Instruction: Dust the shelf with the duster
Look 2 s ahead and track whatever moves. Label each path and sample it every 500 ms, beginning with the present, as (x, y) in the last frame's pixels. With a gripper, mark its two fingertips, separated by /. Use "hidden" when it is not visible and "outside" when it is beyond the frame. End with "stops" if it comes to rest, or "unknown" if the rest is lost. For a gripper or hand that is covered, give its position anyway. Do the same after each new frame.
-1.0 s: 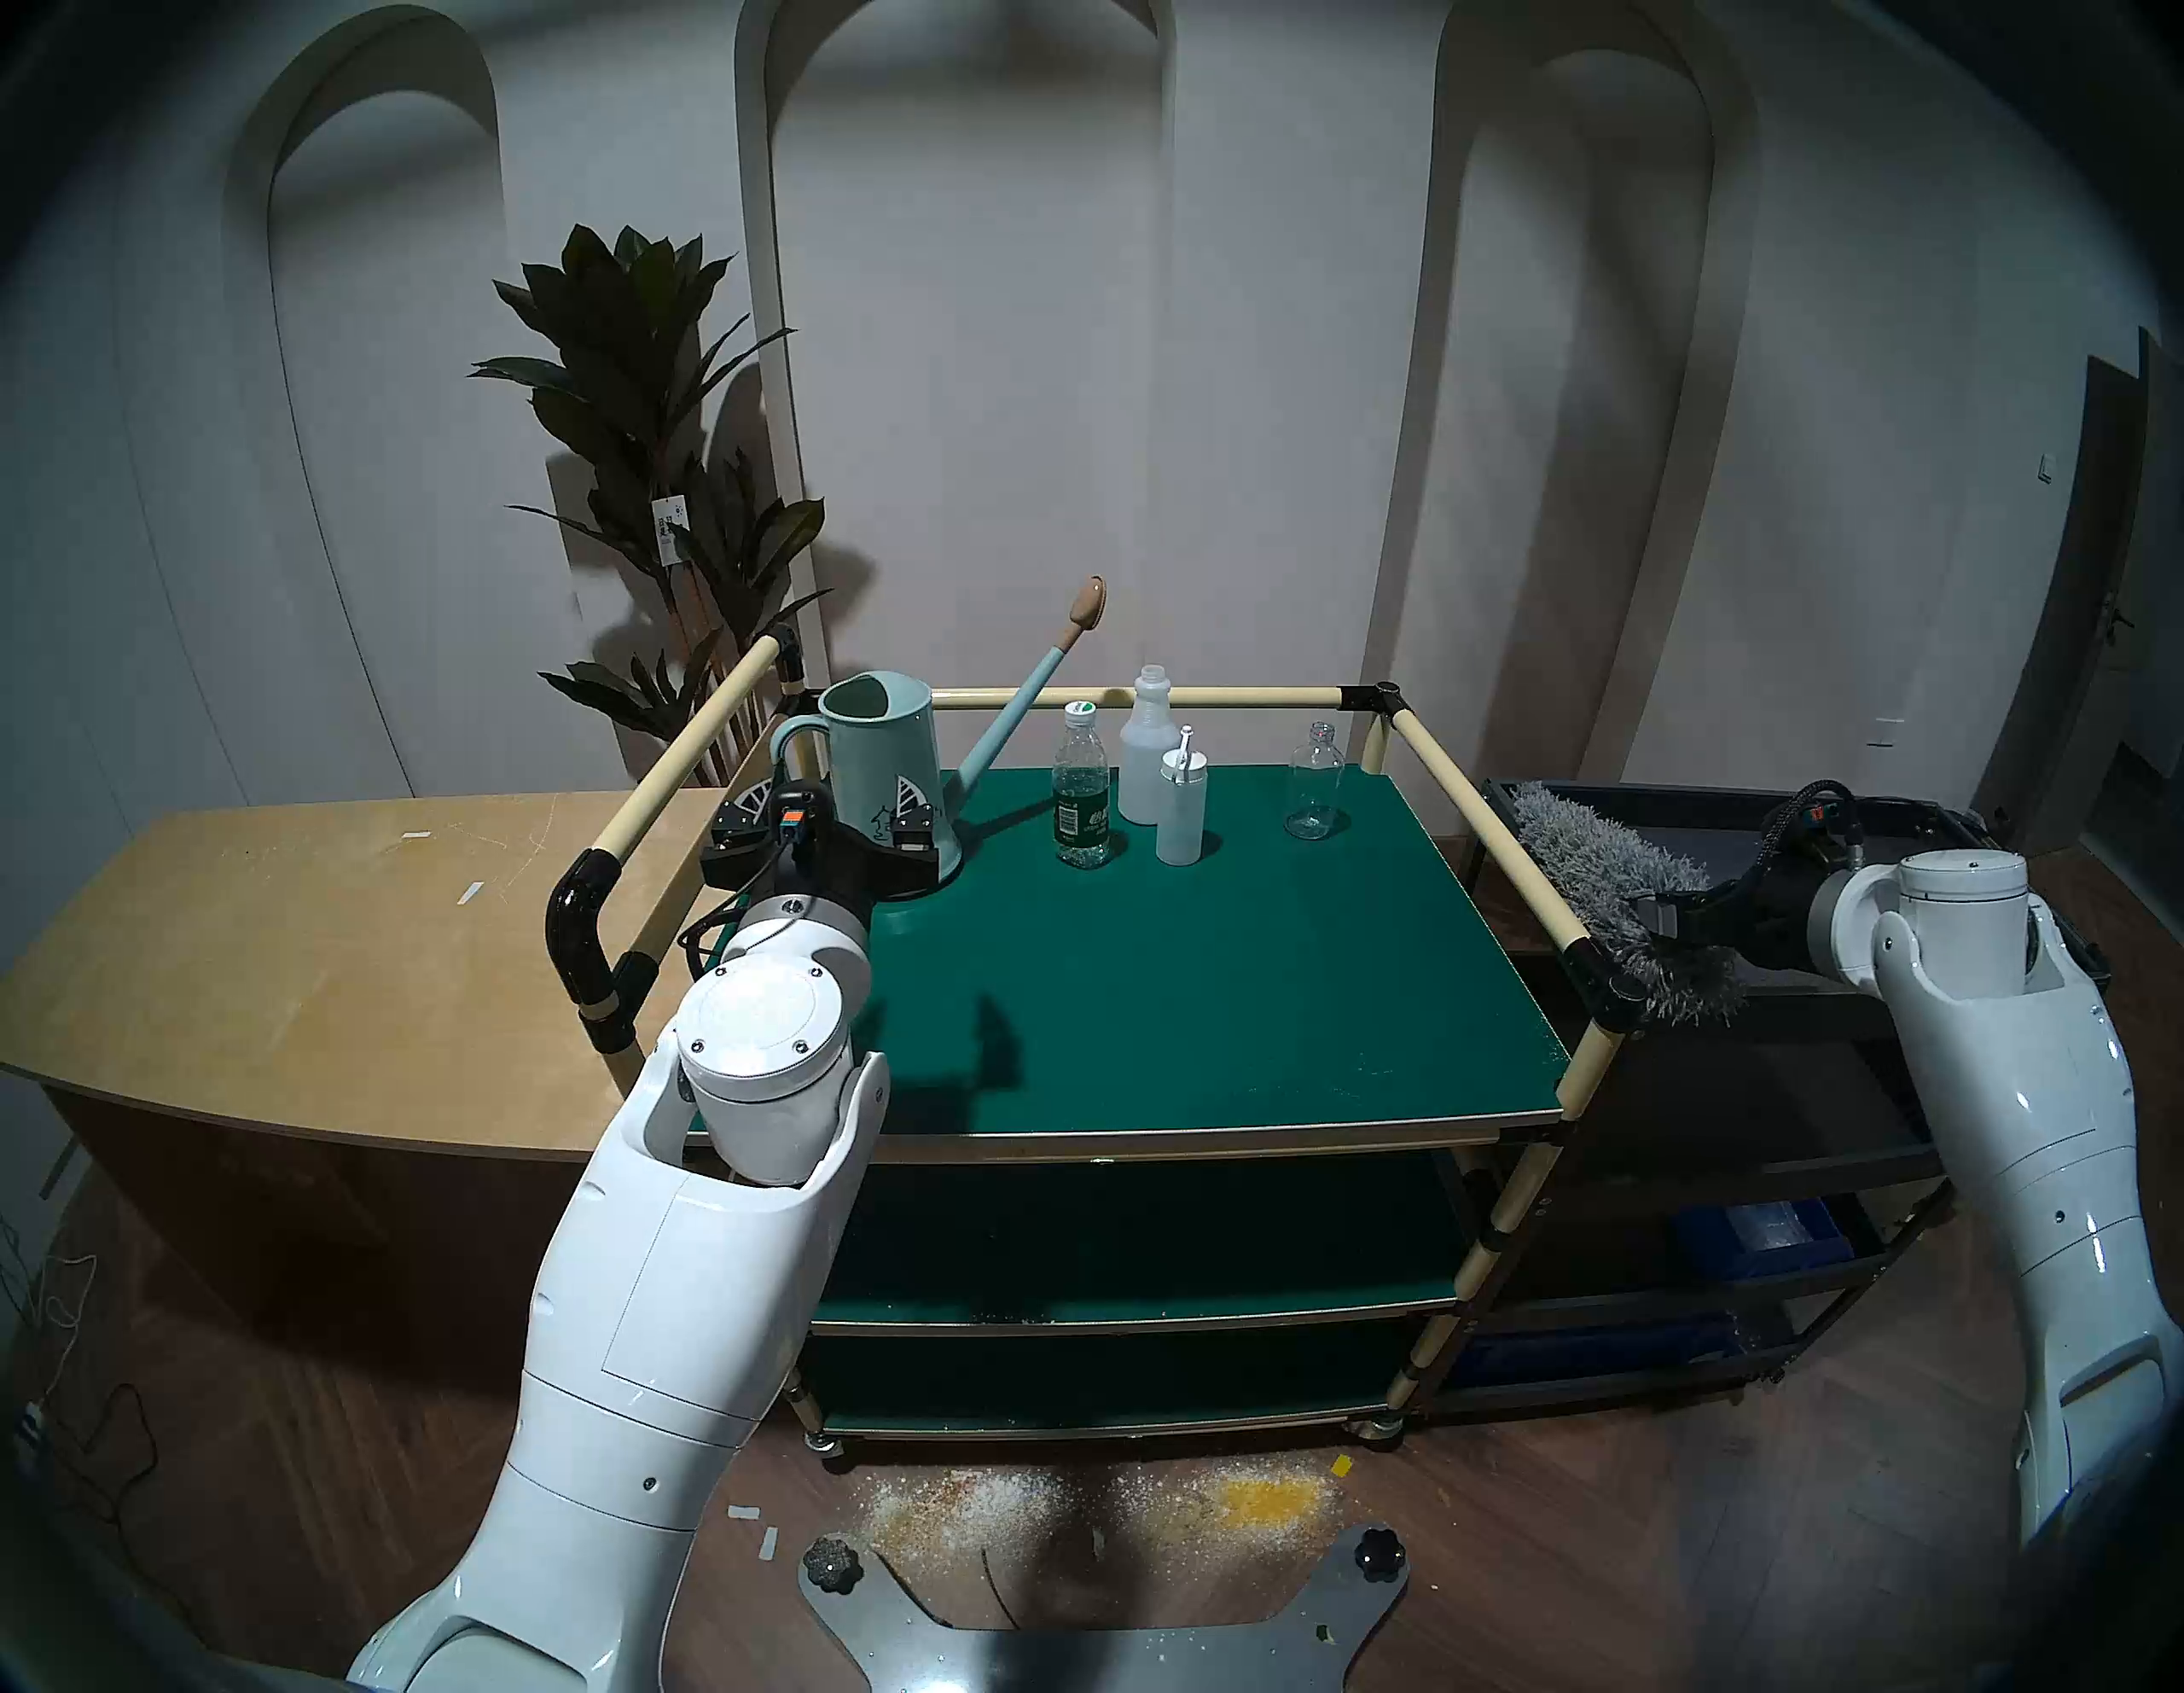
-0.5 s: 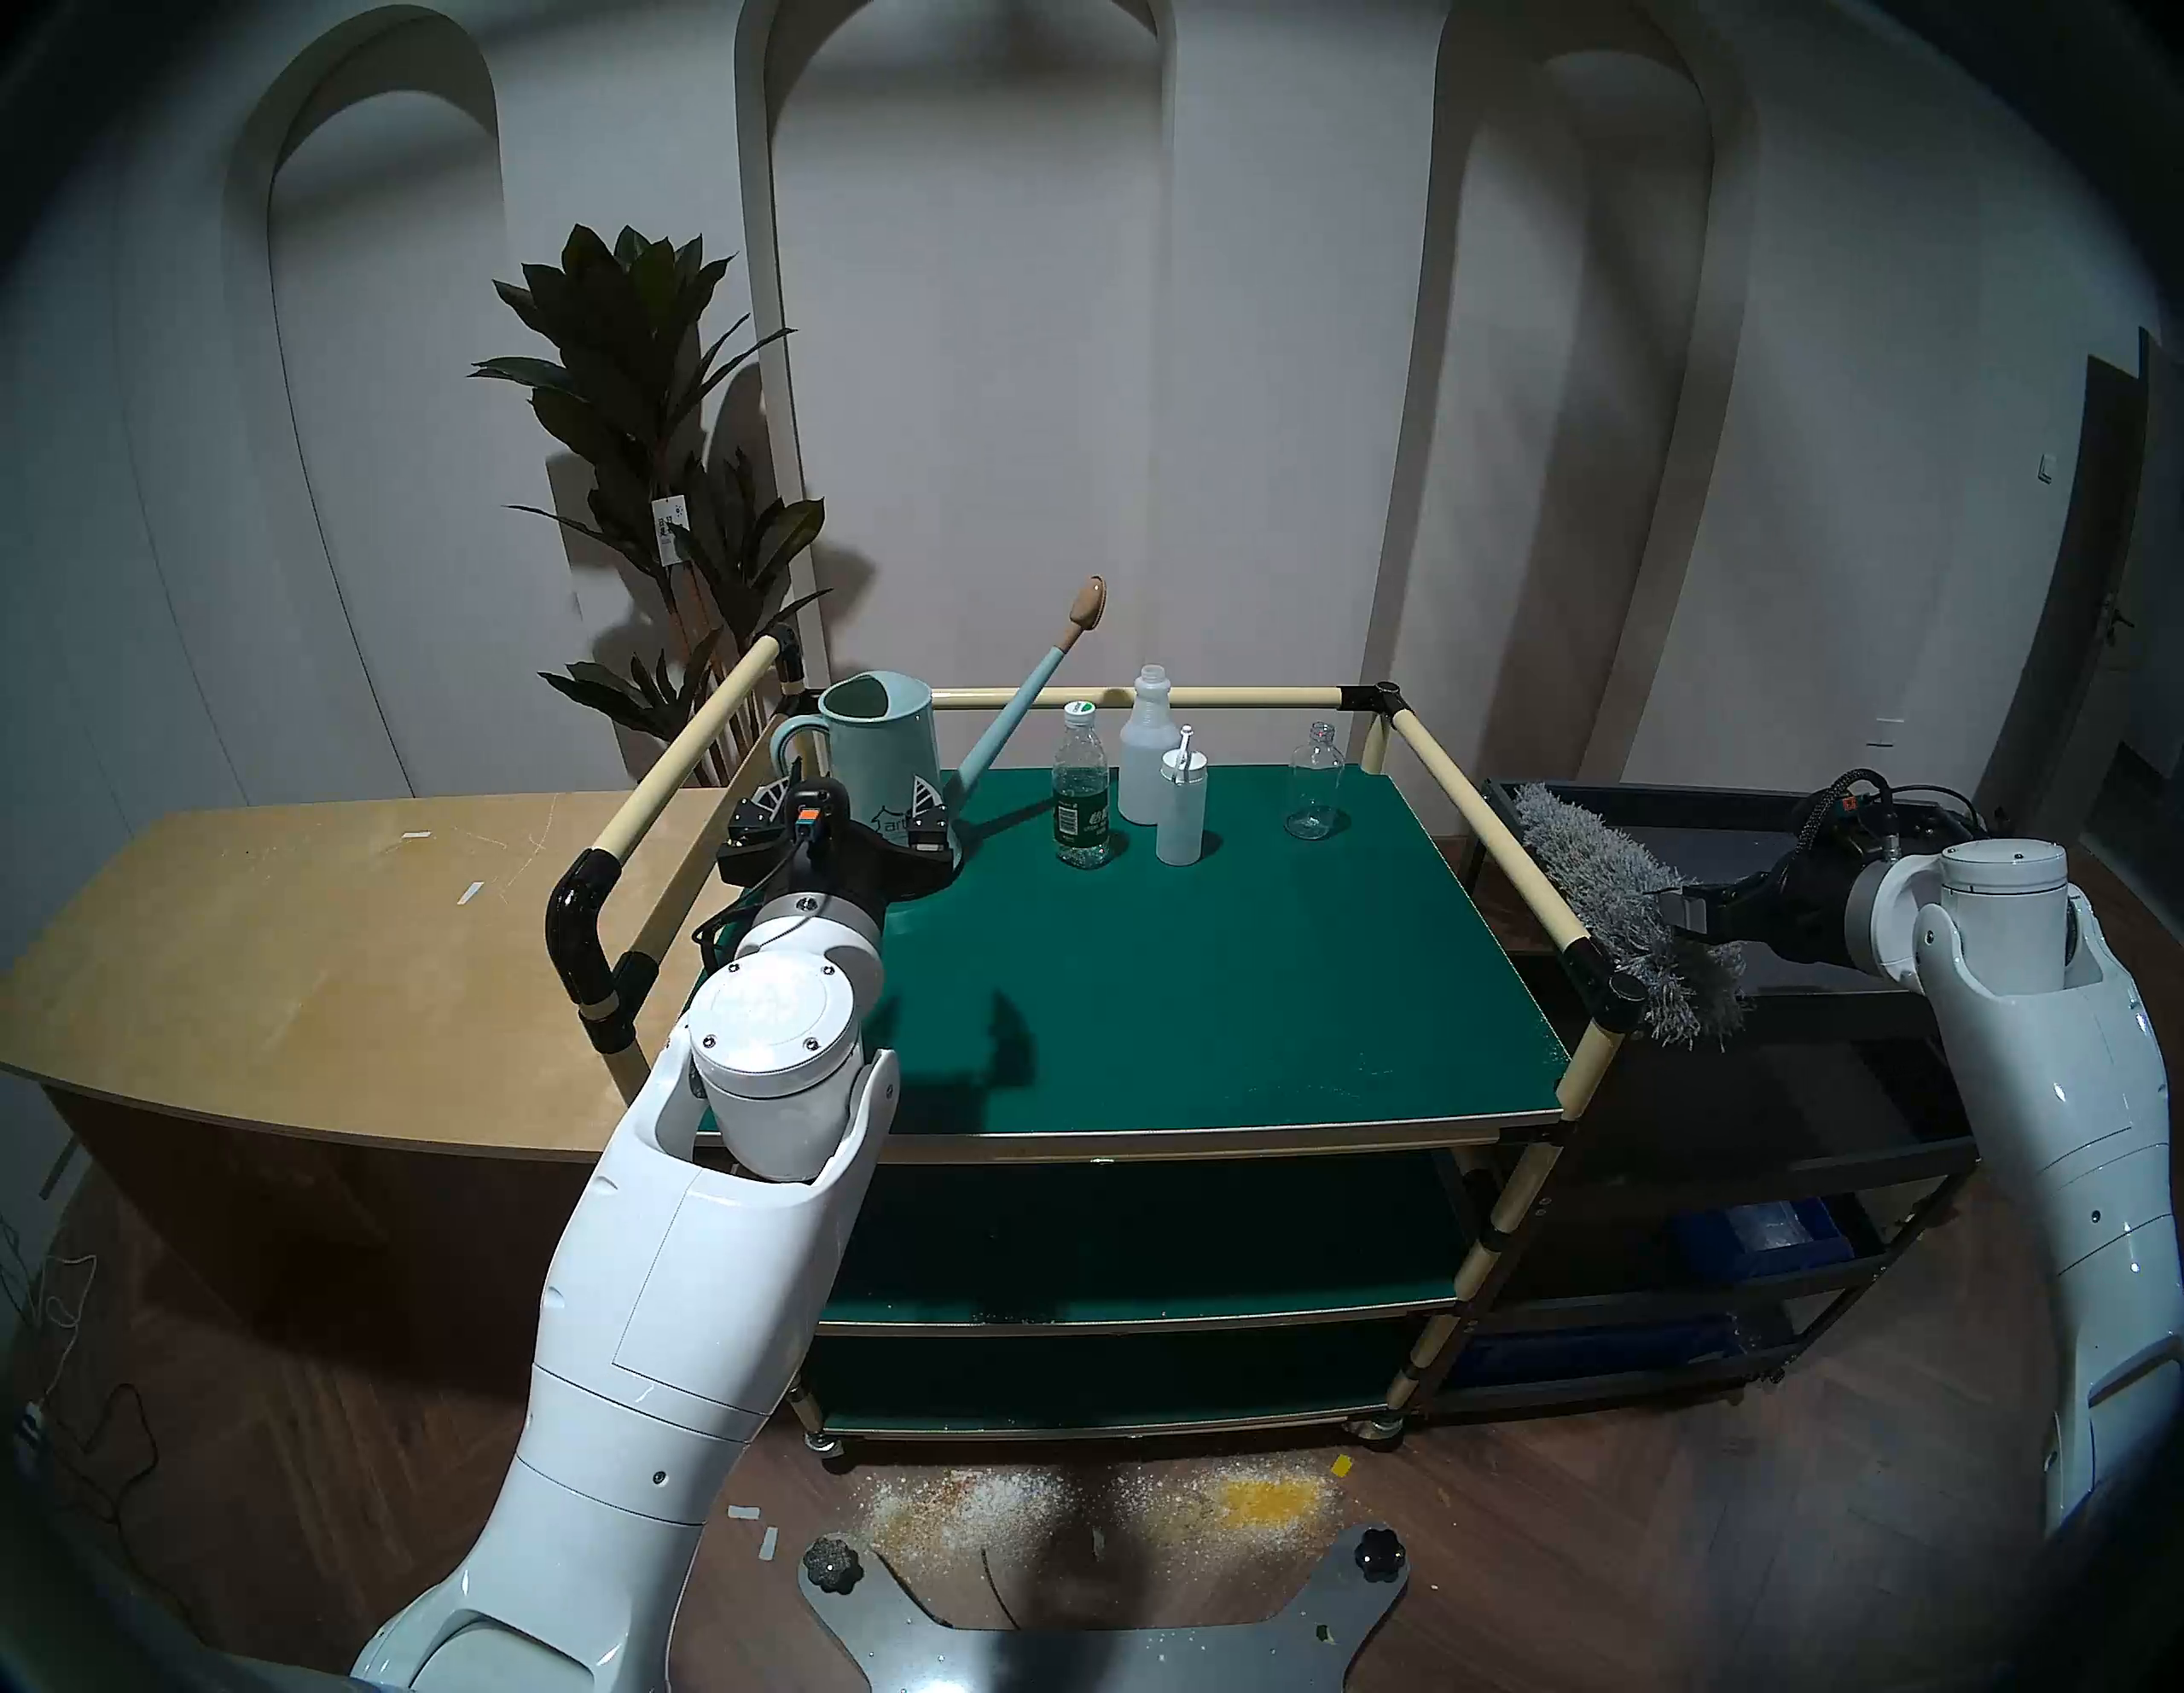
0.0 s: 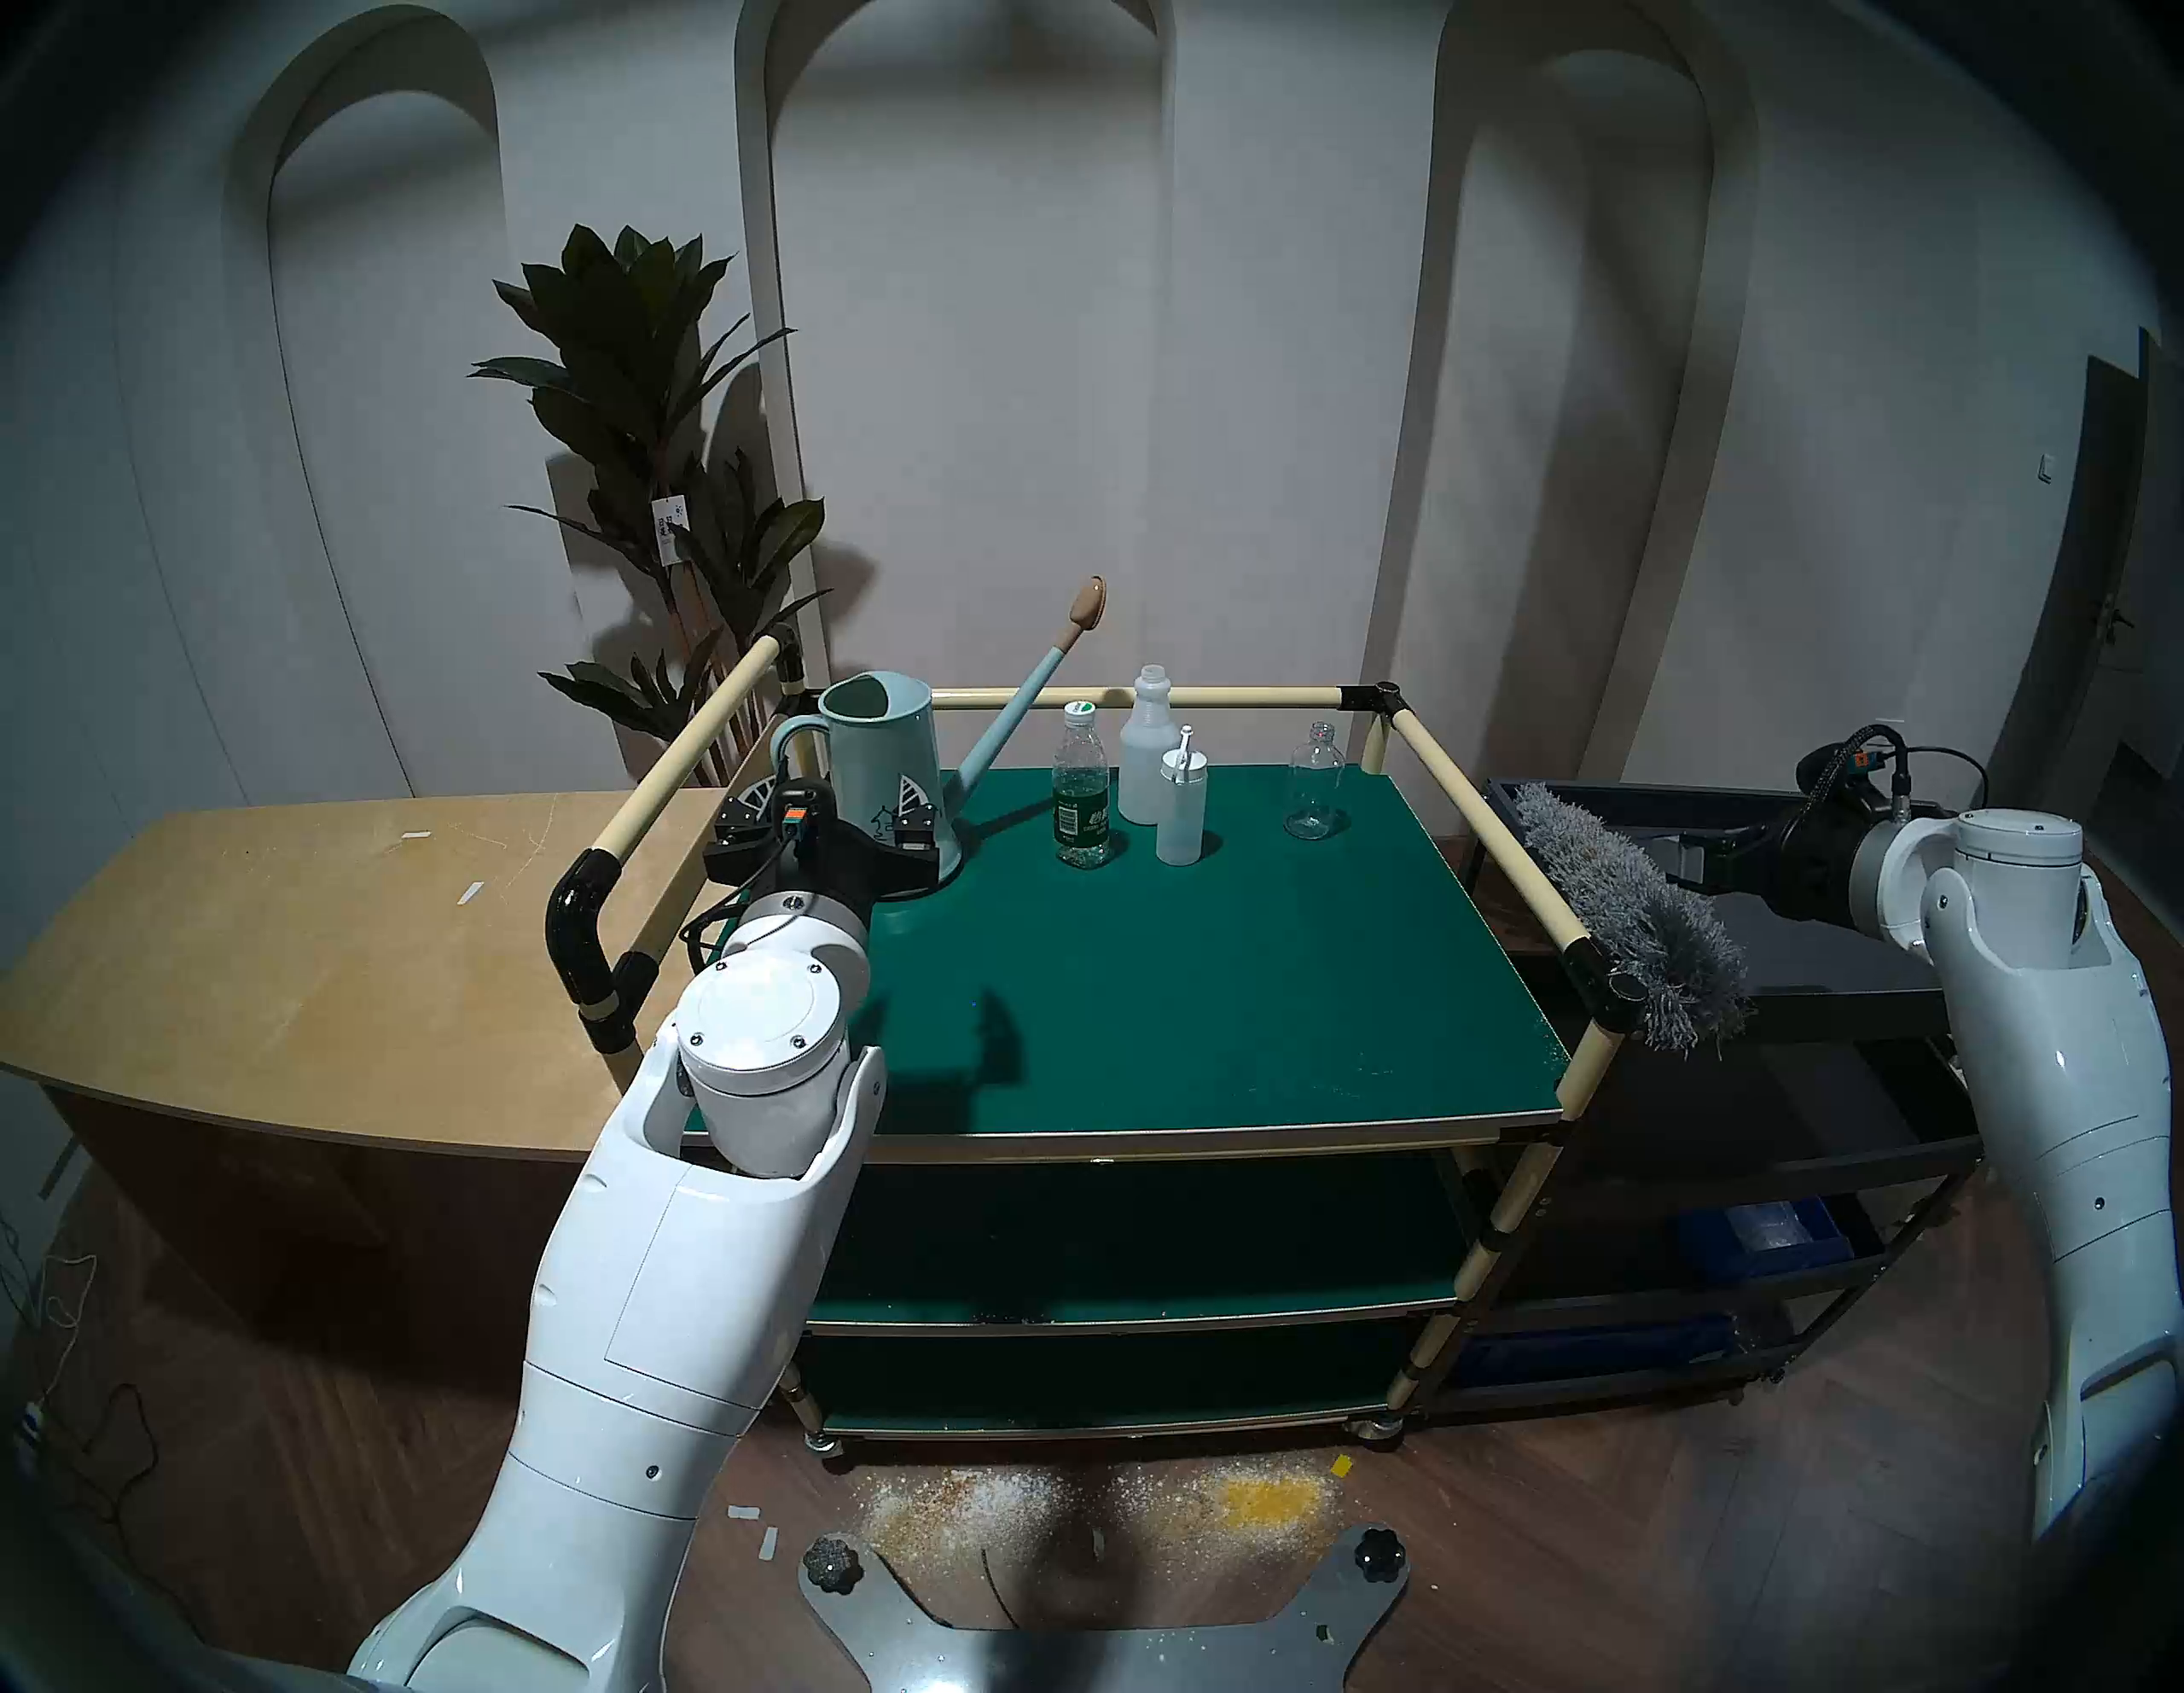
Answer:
robot's left gripper: (780, 777)/(888, 781) (770, 767)/(879, 774) (801, 781)/(905, 797) (809, 829)/(906, 845) (819, 829)/(915, 841)
robot's right gripper: (1709, 827)/(1636, 837) (1664, 744)/(1589, 749) (1494, 810)/(1416, 812) (1387, 868)/(1301, 868) (1363, 882)/(1276, 879)

